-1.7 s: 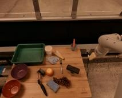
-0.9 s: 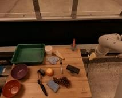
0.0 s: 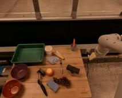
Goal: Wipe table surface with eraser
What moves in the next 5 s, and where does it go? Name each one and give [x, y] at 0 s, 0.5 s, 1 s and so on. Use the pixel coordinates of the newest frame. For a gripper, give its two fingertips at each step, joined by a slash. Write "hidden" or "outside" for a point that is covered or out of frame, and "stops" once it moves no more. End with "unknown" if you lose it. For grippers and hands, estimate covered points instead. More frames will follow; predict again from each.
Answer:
robot's right gripper: [90, 59]/[101, 55] [89, 59]/[101, 55] [85, 60]/[95, 55] [76, 65]/[85, 57] [72, 68]/[80, 59] [69, 69]/[76, 60] [62, 72]/[69, 62] [64, 72]/[70, 63] [66, 70]/[72, 61] [68, 70]/[73, 62] [70, 68]/[72, 65]

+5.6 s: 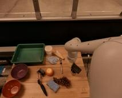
black eraser: [76, 68] [72, 62] [69, 58] [69, 58] [69, 58] [68, 58] [69, 59] [69, 61] [71, 62] [71, 61] [69, 62]
robot's right gripper: [71, 65]/[71, 65] [70, 58]/[71, 58] [65, 55]/[65, 54] [65, 55]/[65, 54] [64, 55]/[65, 54] [65, 56]/[65, 55] [65, 56]/[65, 55] [66, 59]/[66, 59] [67, 60]/[68, 60] [70, 58]/[70, 58] [66, 58]/[67, 58]

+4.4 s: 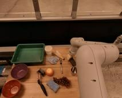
black eraser: [72, 61] [69, 62] [67, 63] [69, 63] hidden hidden [69, 60] [69, 61] [71, 62] hidden hidden
robot's right gripper: [69, 59]/[70, 59] [68, 58]/[68, 57] [62, 60]/[62, 60] [64, 63]/[65, 62] [70, 58]/[71, 58] [71, 57]/[72, 56] [65, 59]/[65, 58] [64, 60]/[64, 60] [70, 61]/[71, 61] [71, 59]/[72, 59] [71, 59]/[71, 58]

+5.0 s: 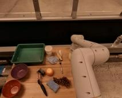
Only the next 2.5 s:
black eraser: hidden [73, 60] [72, 60] [67, 58] [66, 60] [67, 62]
robot's right gripper: [71, 59]/[71, 58] [69, 59]/[70, 58] [69, 59]/[70, 58] [63, 57]/[63, 57] [58, 58]/[59, 58] [62, 60]/[63, 59]

